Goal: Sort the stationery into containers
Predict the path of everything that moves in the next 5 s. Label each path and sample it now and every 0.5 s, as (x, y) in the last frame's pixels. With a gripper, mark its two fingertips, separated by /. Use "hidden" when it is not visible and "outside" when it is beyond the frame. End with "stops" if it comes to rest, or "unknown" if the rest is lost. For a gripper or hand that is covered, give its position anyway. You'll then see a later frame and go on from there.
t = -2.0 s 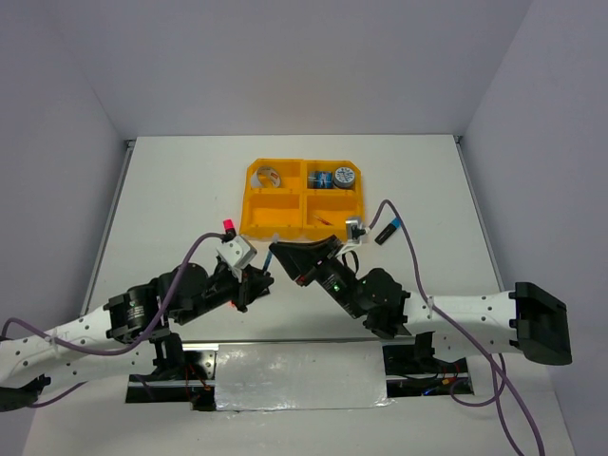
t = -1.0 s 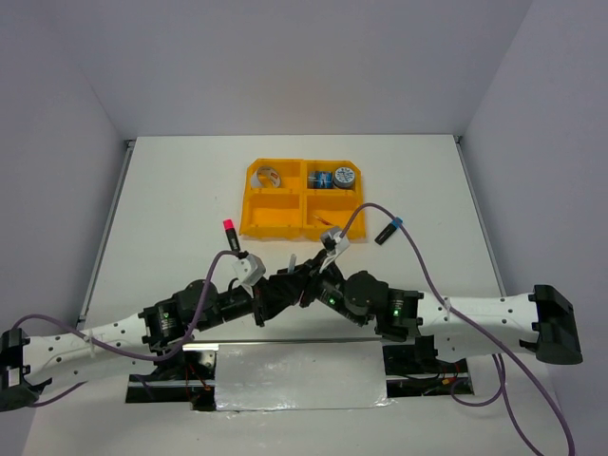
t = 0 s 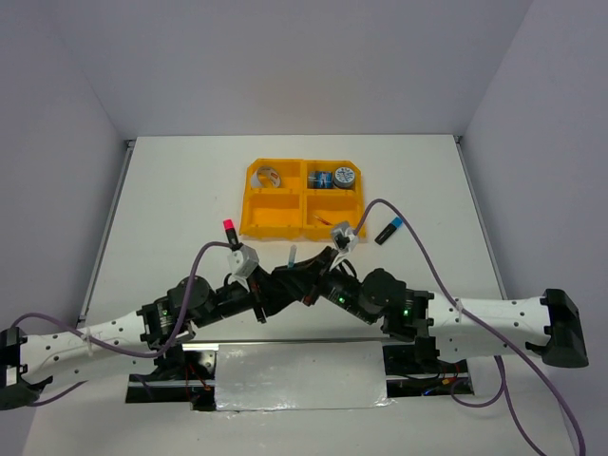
blue pen: (290, 265) (290, 264) (290, 267) (291, 270) (291, 272) (290, 268) (291, 256) (283, 255) stops
robot's left gripper: (302, 287)/(304, 291) (301, 285)/(302, 288) (300, 287)/(302, 290) (302, 291)/(303, 295) (303, 294)/(304, 298) (301, 287)/(302, 291) (296, 273)/(298, 276) (295, 277)/(297, 280) (293, 275)/(295, 278) (294, 271)/(296, 274) (288, 268)/(300, 291)
robot's right gripper: (271, 272)/(273, 270) (272, 277)/(283, 267) (278, 277)/(295, 259) (282, 264)/(290, 255) (283, 261)/(288, 256) (281, 257)/(284, 254) (282, 245)/(286, 243) (275, 243)/(279, 241) (269, 266)/(280, 258) (273, 266)/(279, 261) (270, 265)/(271, 263)

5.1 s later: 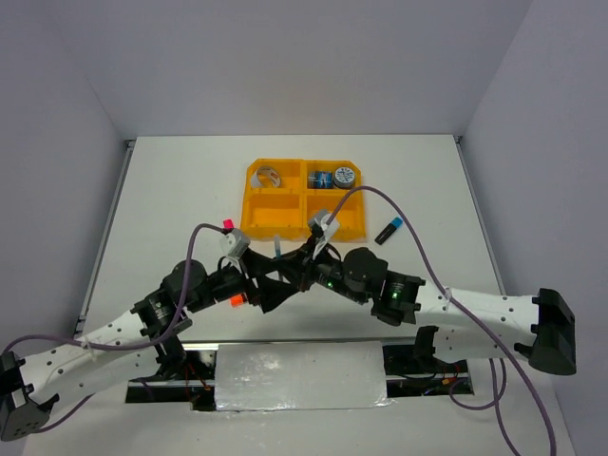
blue pen: (279, 257) (291, 194) hidden hidden (332, 222) stops
pink-capped highlighter: (231, 236) hidden (231, 236) (231, 236) (231, 236) (231, 236) (230, 233) (229, 227) (227, 221) (241, 207) (262, 191)
robot's left gripper: (282, 263)/(298, 285) (239, 260)/(269, 269) (209, 260)/(240, 268) (208, 261)/(239, 269) (207, 261)/(240, 264) (205, 246)/(235, 235) (213, 228)/(234, 220) (218, 234)/(230, 229) (209, 235)/(218, 231) (235, 170)/(246, 167) (256, 178)/(266, 177)
robot's right gripper: (272, 259)/(274, 257) (292, 194)/(294, 191) (329, 200)/(331, 198) (327, 210)/(330, 205) (321, 211)/(343, 188) (330, 197)/(362, 184) (331, 232)/(358, 218) (332, 238)/(358, 223) (335, 236)/(363, 226) (365, 217)/(395, 228) (374, 217)/(401, 231)

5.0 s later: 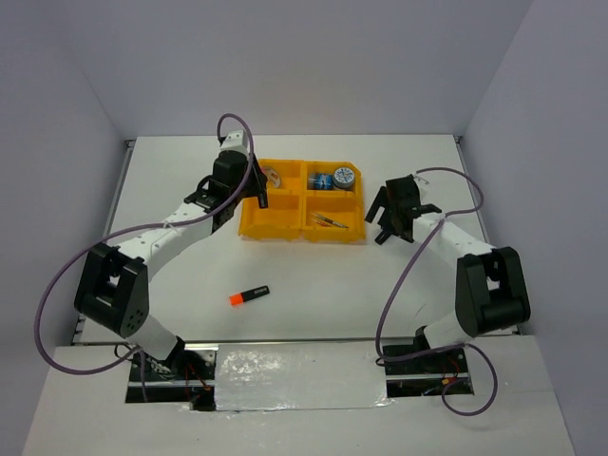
pink-capped highlighter: (261, 191) (277, 207) (283, 219) stops
blue-capped highlighter: (389, 230) (389, 230) (388, 229) (387, 227) (389, 227) (373, 217) (297, 196) (277, 207) (269, 220) stops
robot's left gripper: (256, 179)/(266, 177) (258, 193)/(283, 190) (235, 185)/(265, 178) (212, 236)/(242, 230) (207, 242)/(237, 236) (207, 249)/(238, 242) (213, 269)/(243, 263) (217, 279)/(247, 274) (232, 288)/(261, 289) (236, 293)/(259, 296) (247, 295)/(258, 297)
robot's right gripper: (374, 218)/(401, 232) (381, 217)/(407, 232) (386, 225)/(395, 230) (383, 223)/(393, 229) (386, 227)/(394, 230) (365, 207)/(374, 208) (289, 197)/(297, 191) (275, 212)/(284, 203) (278, 196)/(303, 174) (323, 227)/(349, 202) (347, 238)/(373, 211)

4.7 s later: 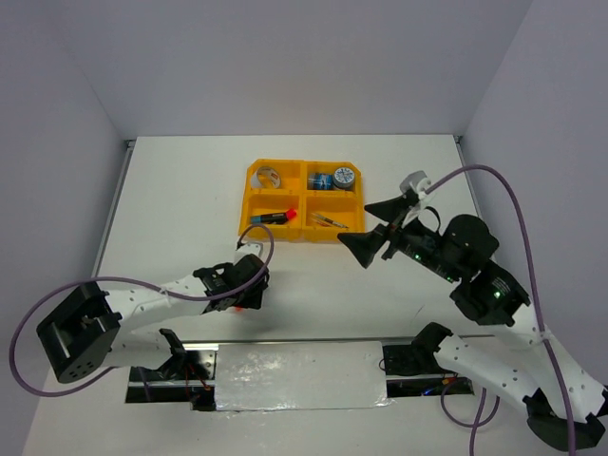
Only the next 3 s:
orange-capped highlighter: (251, 296) (259, 296) hidden hidden hidden (268, 219) (268, 219)
robot's left gripper: (239, 295)/(259, 298) (250, 296)/(262, 298) (280, 234)/(292, 240) (270, 193)/(279, 200) (255, 185)/(282, 202) (181, 183)/(221, 178) (129, 244)/(169, 233)
robot's right gripper: (336, 231)/(362, 205) (352, 241)/(378, 214) (355, 243)/(381, 214) (357, 252)/(380, 221) (356, 253)/(379, 223) (386, 227)/(421, 216) (431, 237)/(473, 239)

